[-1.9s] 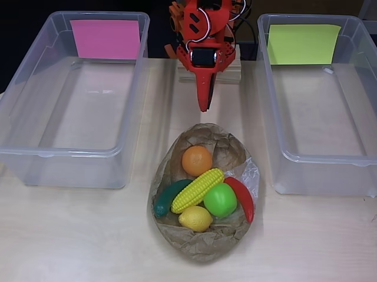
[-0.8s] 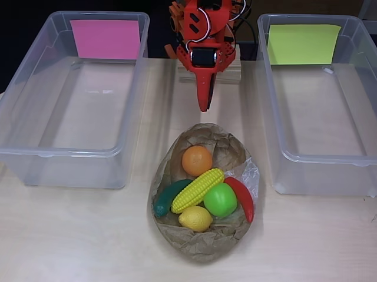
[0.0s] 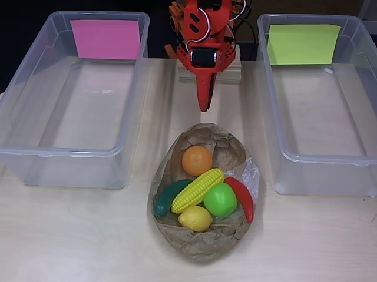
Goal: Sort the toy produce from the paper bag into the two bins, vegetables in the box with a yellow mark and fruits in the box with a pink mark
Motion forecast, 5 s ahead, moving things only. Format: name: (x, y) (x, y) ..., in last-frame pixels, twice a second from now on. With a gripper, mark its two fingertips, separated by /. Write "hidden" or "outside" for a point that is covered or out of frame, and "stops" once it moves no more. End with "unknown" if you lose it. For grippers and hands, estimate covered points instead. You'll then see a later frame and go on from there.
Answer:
toy orange: (197, 160) (197, 160) (197, 160) (197, 160) (196, 161) (200, 162) (207, 163) (214, 142) (152, 82) (80, 65) (95, 72)
green toy apple: (220, 200) (220, 200) (220, 200) (220, 200) (220, 200) (221, 202) (224, 207) (220, 200) stops
dark green toy chili pepper: (170, 195) (170, 195) (170, 195) (170, 195) (171, 194) (173, 192) (175, 189) stops
gripper: (206, 110)/(205, 110) (218, 101)/(218, 101) (219, 100)/(219, 103) (221, 135)/(214, 137) (215, 149)/(182, 154) (216, 159)/(185, 168) (218, 162)/(195, 170) (227, 139)/(204, 149) (152, 79)/(123, 74) (93, 80)/(75, 66) (99, 94)/(76, 77)

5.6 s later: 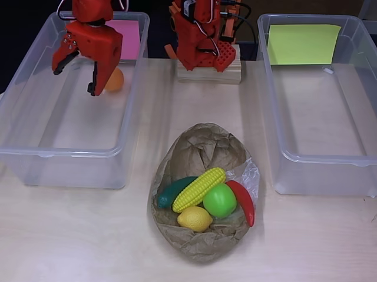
toy orange: (112, 79) (128, 68) (135, 66) stops
yellow toy corn cob: (199, 190) (199, 190) (199, 190) (196, 191) (195, 193) (198, 194) (201, 167) (216, 120) (254, 69) (296, 62) (315, 81)
green toy apple: (220, 200) (220, 200) (220, 200) (220, 201) (223, 207) (227, 202) (221, 198) (218, 197) stops
red toy chili pepper: (244, 200) (244, 200) (244, 200) (244, 200) (248, 198) (246, 191) (236, 186) (230, 184) stops
dark green toy chili pepper: (176, 189) (176, 189) (176, 189) (175, 189) (171, 190) (174, 188) (184, 189) (190, 189) stops
gripper: (95, 93)/(62, 79) (169, 131)/(133, 134) (221, 171)/(192, 175) (222, 180)/(192, 172) (223, 197)/(193, 189) (221, 197)/(201, 192) (222, 163)/(203, 161) (225, 100)/(206, 100) (269, 61)/(250, 62) (312, 55)/(295, 54) (333, 80)/(317, 80)

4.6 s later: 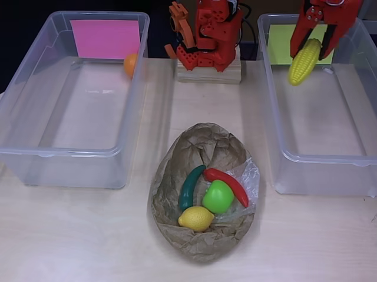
yellow toy corn cob: (305, 62) (318, 86) (304, 91) stops
green toy apple: (218, 197) (218, 197) (218, 197) (218, 197) (218, 197) (216, 195) (214, 192) (211, 191) (210, 195) (211, 185) (206, 150)
red toy chili pepper: (230, 184) (230, 184) (230, 184) (230, 184) (230, 184) (230, 184) (230, 184) (230, 184) (230, 185) (227, 187) (219, 190)
gripper: (318, 61)/(302, 60) (331, 83)/(314, 83) (325, 89)/(293, 90) (358, 81)/(334, 88) (296, 113)/(261, 121) (243, 176)/(204, 171) (233, 199)/(198, 184) (232, 203)/(199, 187) (235, 203)/(202, 189) (233, 204)/(210, 196) (227, 162)/(204, 154)

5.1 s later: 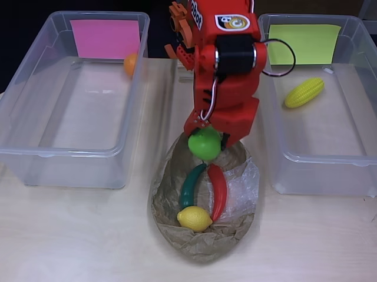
green toy apple: (205, 143) (154, 90) (120, 77) (94, 68) (101, 74) (109, 81) (109, 80) (110, 80) stops
yellow toy lemon: (194, 219) (194, 219) (194, 219) (194, 219) (194, 219) (194, 219) (196, 219) (198, 219) (200, 219) (206, 217) (213, 204)
gripper: (223, 147)/(200, 139) (168, 93)/(144, 88) (106, 67)/(86, 57) (108, 76)/(88, 61) (112, 75)/(84, 59) (128, 74)/(82, 64) (198, 130)/(156, 136) (222, 192)/(187, 210) (218, 208)/(188, 226) (220, 211)/(196, 226) (221, 209)/(202, 220)

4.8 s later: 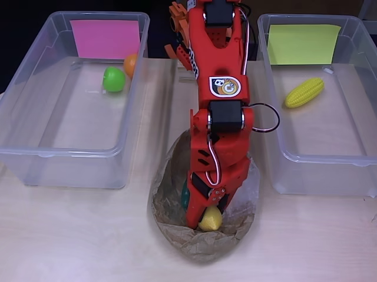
yellow toy lemon: (209, 217) (219, 185) (152, 103) (102, 64) (96, 96) (103, 96) (101, 97) (100, 98) (99, 99) stops
dark green toy chili pepper: (190, 187) (190, 187) (190, 187) (190, 187) (190, 187) (190, 187) (190, 187) (191, 188) (195, 190) (199, 192) (198, 194)
gripper: (220, 213)/(201, 225) (229, 184)/(209, 195) (183, 102)/(159, 103) (117, 70)/(98, 61) (109, 95)/(83, 78) (105, 85)/(64, 69) (168, 109)/(119, 106) (222, 170)/(183, 175) (218, 181)/(187, 185) (214, 184)/(199, 185) (218, 172)/(205, 174)

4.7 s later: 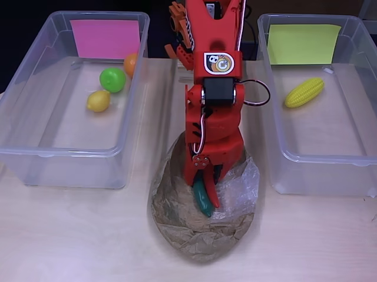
yellow toy lemon: (98, 101) (96, 98) (93, 95) (89, 94) (84, 94) (80, 93) (84, 95) (85, 93) stops
red toy chili pepper: (210, 182) (211, 184) (212, 186) (239, 154) (272, 114) (306, 74) (319, 77) (325, 107) (335, 122) stops
dark green toy chili pepper: (201, 193) (196, 195) (191, 198) stops
gripper: (215, 182)/(201, 184) (218, 173)/(205, 176) (224, 176)/(210, 179) (221, 178)/(215, 180) (231, 138)/(225, 139) (303, 75)/(297, 76) (326, 84)/(322, 84) (338, 87)/(307, 88) (346, 99)/(322, 113) (248, 150)/(218, 159) (220, 191)/(191, 195)

